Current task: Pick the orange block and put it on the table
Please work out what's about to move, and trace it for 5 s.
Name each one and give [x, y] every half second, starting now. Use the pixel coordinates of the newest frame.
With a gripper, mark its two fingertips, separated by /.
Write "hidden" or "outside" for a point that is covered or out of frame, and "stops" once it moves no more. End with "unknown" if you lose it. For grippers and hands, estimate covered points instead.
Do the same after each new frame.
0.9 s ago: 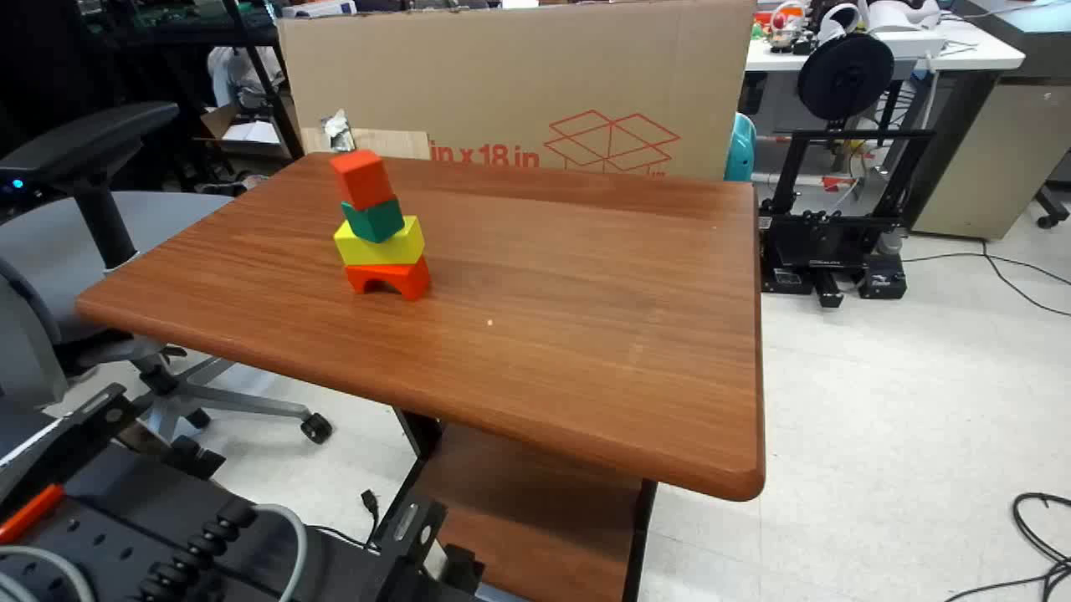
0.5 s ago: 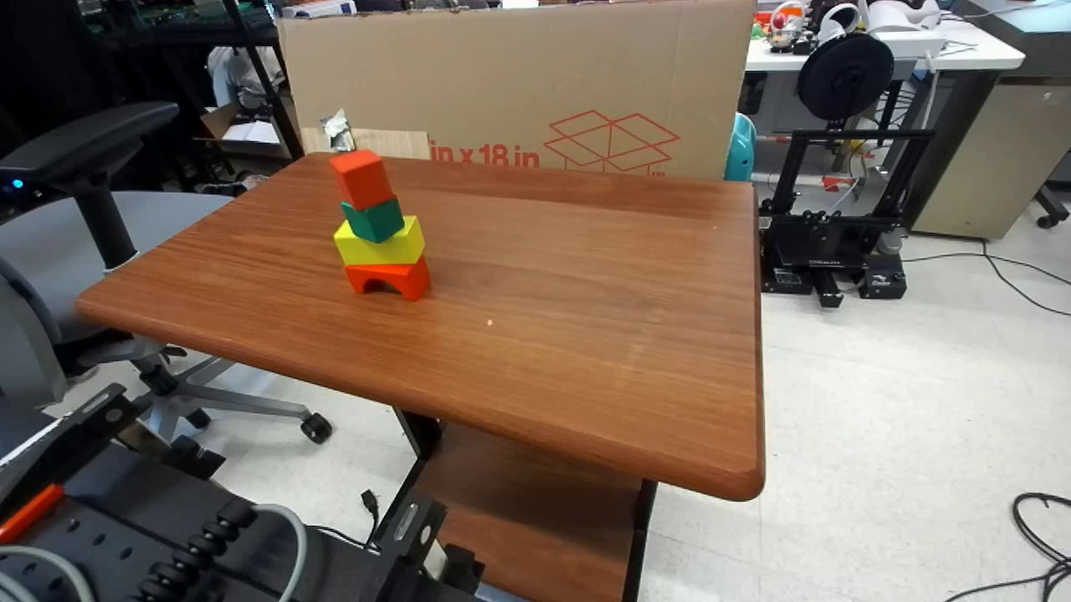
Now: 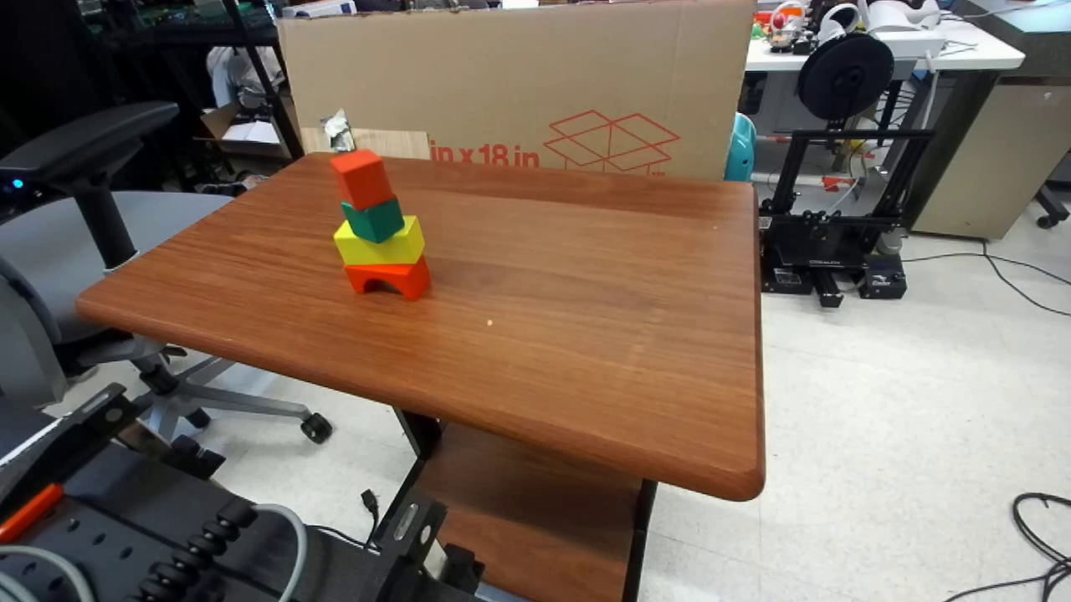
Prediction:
orange cube: [361, 179] [361, 179] [361, 179] [361, 179] [361, 179] [362, 177] [367, 161] [398, 130] [512, 138] [545, 172] [552, 191]
gripper: outside [287, 74]/[191, 51] [336, 184]/[268, 151] [361, 193]/[306, 159] [372, 200]/[335, 180] [374, 201]/[355, 192] [380, 188]/[360, 182] [405, 122]/[374, 120] [552, 141]/[519, 139] [560, 195]/[532, 192] [566, 211]/[541, 208]

